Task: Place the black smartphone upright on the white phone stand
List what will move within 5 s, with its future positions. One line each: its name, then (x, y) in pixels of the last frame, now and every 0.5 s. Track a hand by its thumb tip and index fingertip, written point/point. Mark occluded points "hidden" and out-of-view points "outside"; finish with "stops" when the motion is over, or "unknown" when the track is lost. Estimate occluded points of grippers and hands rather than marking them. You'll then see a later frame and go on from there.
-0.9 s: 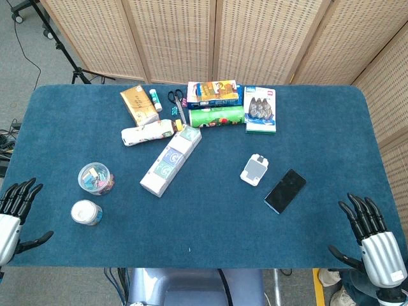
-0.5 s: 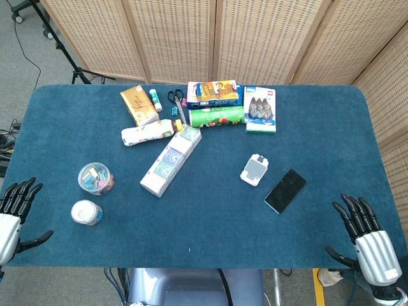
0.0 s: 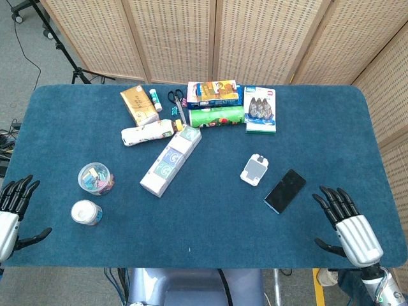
black smartphone: (285, 191) (285, 191) (285, 191) (285, 191) (285, 191) (285, 191) (291, 197) (290, 178) (274, 158) (265, 155) (259, 156)
left robot hand: (51, 229)/(39, 182) (55, 224)/(44, 178) (55, 221)/(44, 174) (60, 220)/(51, 173) (60, 218)/(51, 172) (61, 219)/(52, 173) (60, 220)/(51, 173) (59, 221)/(50, 174) (58, 222)/(50, 175) (58, 223)/(52, 176) (59, 225)/(54, 177)
right robot hand: (316, 240)/(313, 195) (307, 218)/(279, 184) (307, 213)/(279, 182) (307, 208)/(276, 181) (301, 209)/(270, 183) (297, 208)/(268, 185) (298, 207)/(278, 187) (298, 188)/(277, 171) (282, 168)/(263, 153) (272, 165)/(256, 151) (267, 164)/(251, 154)

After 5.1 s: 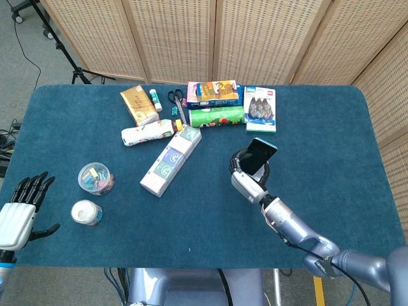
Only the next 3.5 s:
black smartphone: (258, 157) (257, 163) (258, 166) (259, 169) (258, 169) stops
left robot hand: (59, 225)/(54, 177) (59, 225)/(55, 177) (59, 225)/(54, 177) (59, 225)/(54, 177) (59, 225)/(54, 177) (59, 226)/(54, 178) (57, 227)/(50, 180) (51, 228)/(40, 181)
right robot hand: (266, 164)/(251, 155) (266, 169)/(249, 162) (268, 171)/(251, 166) (269, 175)/(252, 168) (269, 175)/(242, 162) (266, 176)/(241, 160) (284, 178)/(247, 156) (303, 194)/(283, 161)

